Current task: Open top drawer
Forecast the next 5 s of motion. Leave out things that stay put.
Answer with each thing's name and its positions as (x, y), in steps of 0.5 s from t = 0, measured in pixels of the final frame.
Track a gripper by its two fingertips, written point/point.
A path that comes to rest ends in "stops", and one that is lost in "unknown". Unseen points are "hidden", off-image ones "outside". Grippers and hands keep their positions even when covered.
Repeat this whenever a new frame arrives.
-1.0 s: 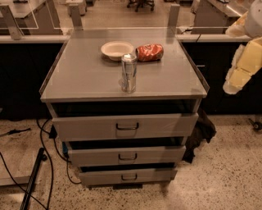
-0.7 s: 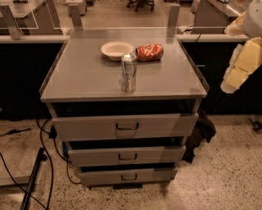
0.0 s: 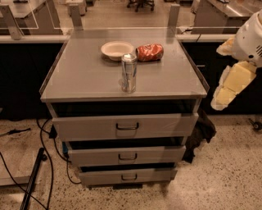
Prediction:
robot gripper with yellow fingers: (217, 51)/(216, 107) (211, 68)/(209, 122) (205, 79)/(202, 131) (201, 86)/(198, 139) (196, 94)/(191, 146) (191, 99)/(186, 150) (186, 103)/(183, 153) (181, 103)/(178, 152) (175, 103)/(174, 151) (172, 104)/(171, 150) (168, 104)/(168, 149)

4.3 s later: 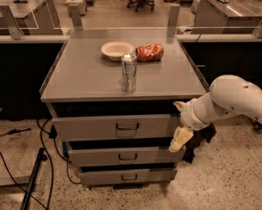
grey top drawer: (125, 122) (125, 122) (125, 122) (125, 122) (125, 122) (125, 122) (125, 122) (125, 123) (125, 126) (125, 128) (124, 131)
robot gripper with yellow fingers: (174, 103)/(172, 151) (169, 104)/(169, 149) (165, 104)/(166, 148) (162, 105)/(164, 147) (162, 107)/(164, 148) (161, 108)/(164, 148) (162, 109)/(165, 149) (165, 111)/(167, 152) (168, 115)/(172, 155) (172, 119)/(178, 159) (176, 124)/(186, 162)

